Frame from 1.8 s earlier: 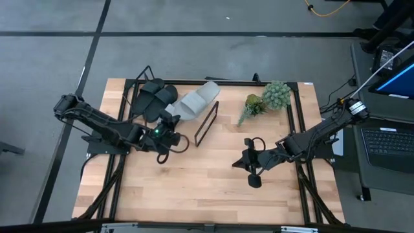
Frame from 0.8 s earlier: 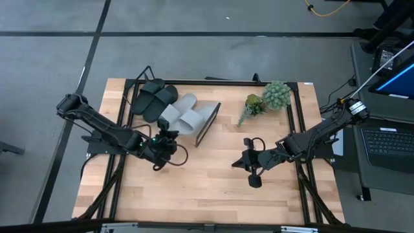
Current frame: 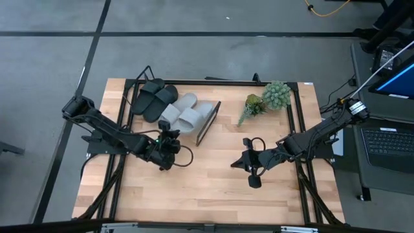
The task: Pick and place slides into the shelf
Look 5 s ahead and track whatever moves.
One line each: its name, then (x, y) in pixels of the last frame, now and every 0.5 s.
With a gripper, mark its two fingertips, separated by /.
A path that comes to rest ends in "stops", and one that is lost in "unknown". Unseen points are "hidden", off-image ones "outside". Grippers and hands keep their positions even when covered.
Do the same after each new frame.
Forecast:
robot's left gripper: (180, 132)/(180, 132) (181, 137)/(181, 137) (181, 138)/(181, 139) (181, 136)/(181, 138) (181, 135)/(181, 138) (182, 133)/(182, 137) (182, 135)/(182, 140) (182, 136)/(182, 142) (179, 141)/(179, 142) (174, 132)/(174, 132) (176, 139)/(176, 139)
robot's right gripper: (232, 166)/(232, 166) (232, 166)/(232, 166) (232, 166)/(232, 166) (232, 166)/(232, 166) (232, 166)/(232, 166) (232, 166)/(232, 166) (232, 166)/(232, 166) (232, 166)/(232, 166) (231, 162)/(231, 162) (234, 148)/(234, 148) (240, 150)/(239, 150)

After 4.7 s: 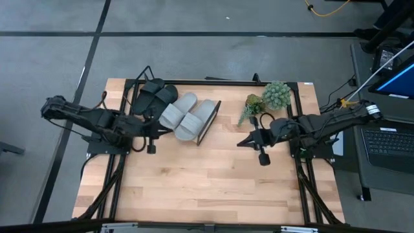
robot's left gripper: (173, 130)/(173, 130) (176, 138)/(176, 138) (175, 125)/(175, 125) (170, 115)/(170, 115) stops
robot's right gripper: (237, 145)/(237, 145) (241, 149)/(241, 149) (244, 137)/(243, 137) (243, 132)/(243, 132) (240, 132)/(240, 132) (244, 135)/(244, 135) (247, 136)/(247, 135) (251, 132)/(251, 132) (257, 133)/(256, 133) (263, 136)/(263, 135) (263, 136)/(262, 135)

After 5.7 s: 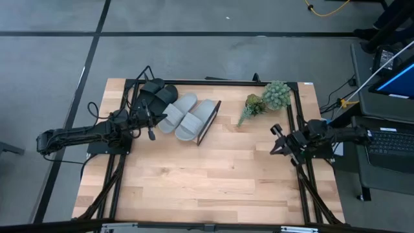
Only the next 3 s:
robot's right gripper: (270, 153)/(270, 153) (275, 162)/(275, 161) stops

